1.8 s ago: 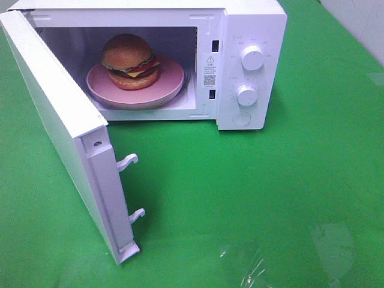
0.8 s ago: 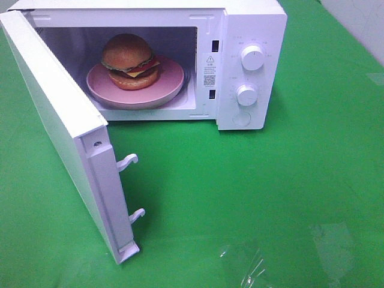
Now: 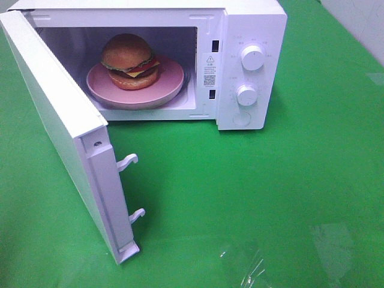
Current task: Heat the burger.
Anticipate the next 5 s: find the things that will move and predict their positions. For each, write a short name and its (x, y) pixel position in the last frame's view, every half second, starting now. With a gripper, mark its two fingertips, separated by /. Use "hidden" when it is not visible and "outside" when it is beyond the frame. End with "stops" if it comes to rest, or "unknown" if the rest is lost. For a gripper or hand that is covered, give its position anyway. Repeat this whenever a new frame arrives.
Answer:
white microwave door: (68, 132) (68, 132) (68, 132) (68, 132) (79, 123) (107, 100) (120, 82) (122, 75) stops
left gripper: outside outside outside outside (27, 112)/(37, 138) (87, 104)/(98, 129) (135, 87)/(149, 108) (166, 70)/(183, 88) (177, 78)/(190, 98) (174, 93)/(180, 118) (171, 108)/(170, 138)

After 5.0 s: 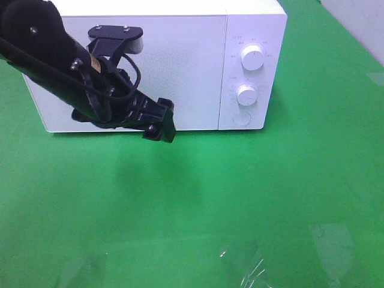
left gripper: (171, 108)/(170, 138) (80, 83)/(85, 133) outside outside outside outside outside outside outside outside outside

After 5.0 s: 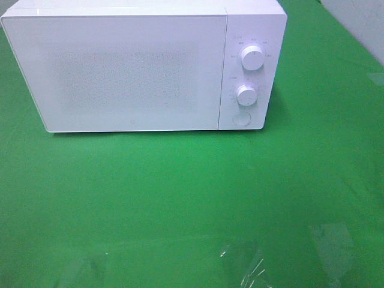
right gripper: outside outside (364, 82)/(383, 87) (336, 82)/(380, 83) (285, 101)/(335, 104) (243, 102)/(295, 103) (226, 98)/(281, 99) (224, 89)/(276, 90) (229, 97)/(276, 98) (229, 90)/(270, 92) (229, 89)/(266, 92)

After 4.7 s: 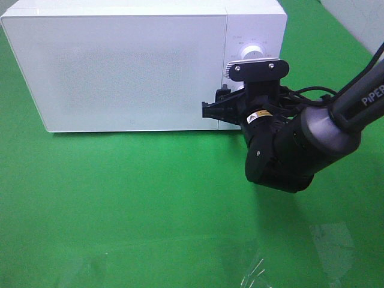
right gripper: (227, 89)/(268, 91) (230, 90)/(264, 93) (233, 91)/(261, 95) (237, 91)/(257, 98) (241, 88)/(253, 102) (245, 85)/(248, 105) (244, 85)/(248, 106) (237, 91)/(248, 112) (229, 99)/(249, 120) (220, 114)/(238, 129) (245, 127)/(261, 121)

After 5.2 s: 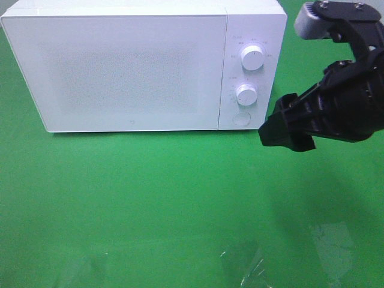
right gripper: (263, 133)/(278, 112) (346, 162)/(353, 167) outside outside outside outside outside outside outside outside (343, 98)/(379, 105)

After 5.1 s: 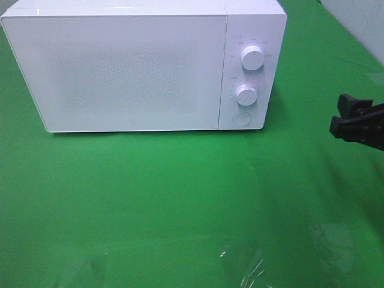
white microwave door: (123, 73) (123, 73) (123, 73) (123, 73) (123, 73) (123, 73) (123, 73) (123, 73) (121, 76) (110, 93) (99, 110)
right gripper: (343, 98)/(379, 105) (281, 106)/(321, 111) (238, 115)/(276, 116) (246, 122)/(269, 130) (254, 129)/(262, 143) (250, 125)/(254, 137) (247, 118)/(250, 128) (243, 117)/(246, 125) (240, 115)/(243, 123) stops

